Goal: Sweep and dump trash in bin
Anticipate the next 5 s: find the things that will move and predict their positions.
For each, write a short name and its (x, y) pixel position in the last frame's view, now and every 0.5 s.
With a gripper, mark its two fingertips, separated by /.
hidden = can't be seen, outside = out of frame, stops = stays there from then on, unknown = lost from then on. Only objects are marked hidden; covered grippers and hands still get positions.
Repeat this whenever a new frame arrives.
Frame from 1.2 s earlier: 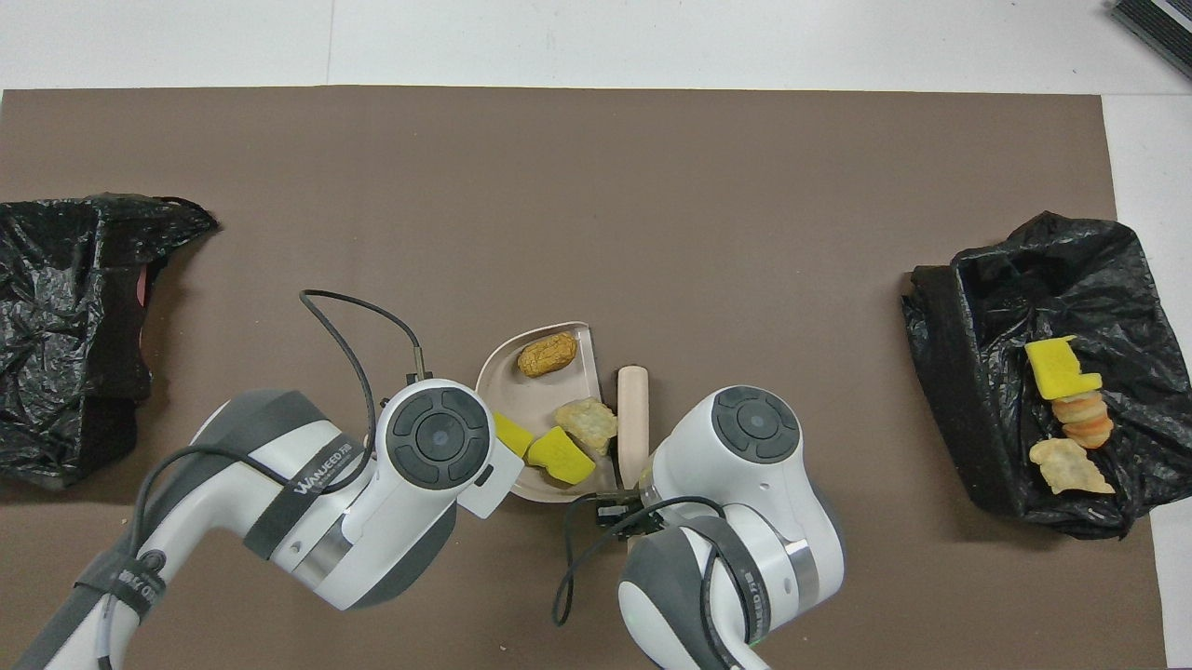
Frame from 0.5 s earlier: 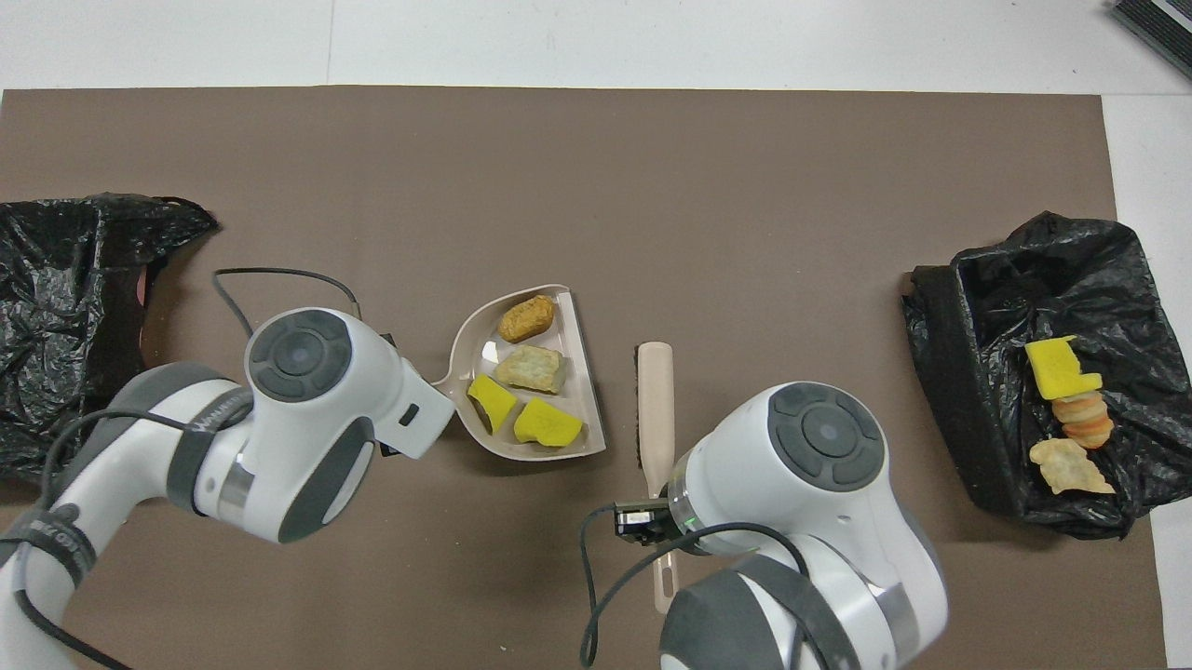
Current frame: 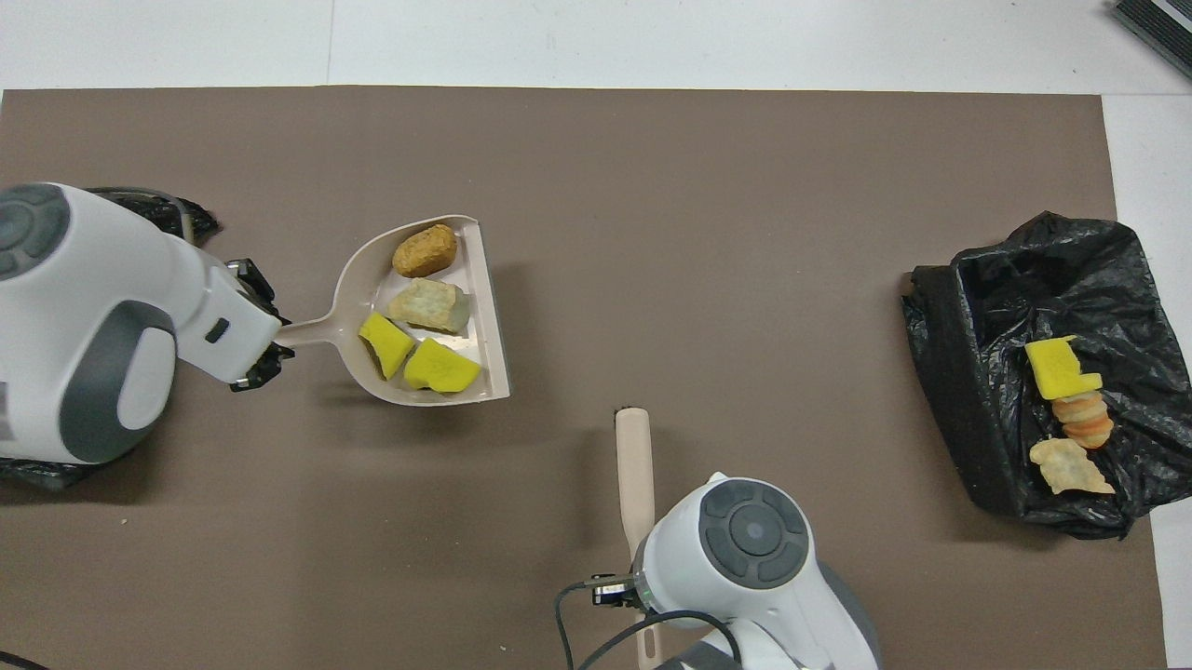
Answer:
beige dustpan: (400, 313) (234, 268) (70, 299) (9, 355) hidden hidden hidden (30, 294) (139, 257) (299, 253) (422, 240)
beige hand brush: (639, 536) (595, 543) stops
brown bread roll: (425, 249) (273, 200) (108, 225) (7, 277) hidden (22, 259) (21, 281) hidden (21, 283) hidden hidden
pale pastry piece: (428, 305) (279, 263) (110, 288) (5, 344) (1, 326) (49, 318) (54, 318) hidden (54, 318) hidden hidden
large yellow sponge piece: (441, 367) (285, 330) (113, 362) (5, 421) (7, 395) (14, 368) (3, 374) (2, 374) (2, 374) hidden hidden
small yellow sponge piece: (385, 342) (229, 302) (56, 331) hidden hidden hidden hidden hidden hidden hidden hidden
robot's left gripper: (286, 351)/(284, 327) (111, 307)/(110, 279) outside outside outside outside outside outside (17, 363)/outside (231, 358)/(203, 347) (398, 337)/(370, 331)
robot's right gripper: (656, 594)/(635, 596) (608, 591)/(588, 593) (614, 587)/(575, 590) (676, 475)/(604, 474) (732, 412)/(656, 411) (775, 374)/(697, 371) (893, 326)/(804, 322) (1093, 325)/(987, 316) (1181, 338)/(1076, 326) (1167, 340)/(1063, 329) (1166, 343)/(1062, 332)

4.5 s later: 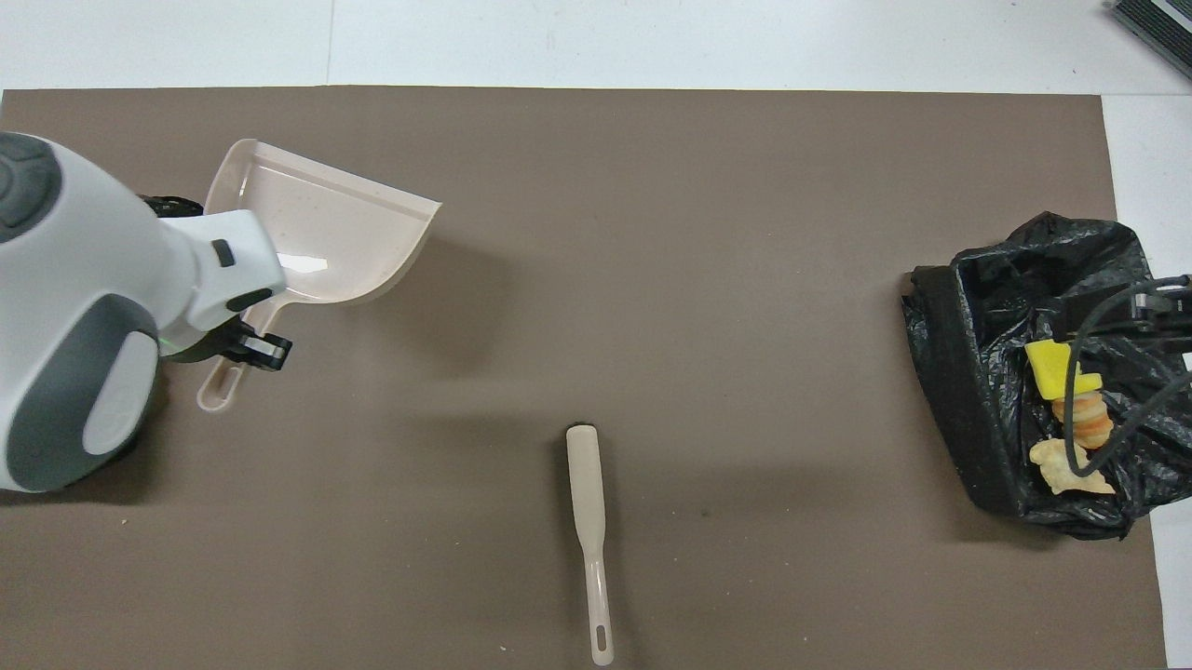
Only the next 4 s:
beige dustpan: (315, 253) (433, 238) (547, 266) (561, 275) stops
robot's left gripper: (251, 356)/(223, 346) (410, 338)/(382, 332) (544, 353)/(520, 350) (578, 338)/(535, 339) (508, 273)/(434, 287) (333, 239)/(251, 248) (206, 251)/(116, 253) (138, 307)/(35, 303) (124, 328)/(18, 323)

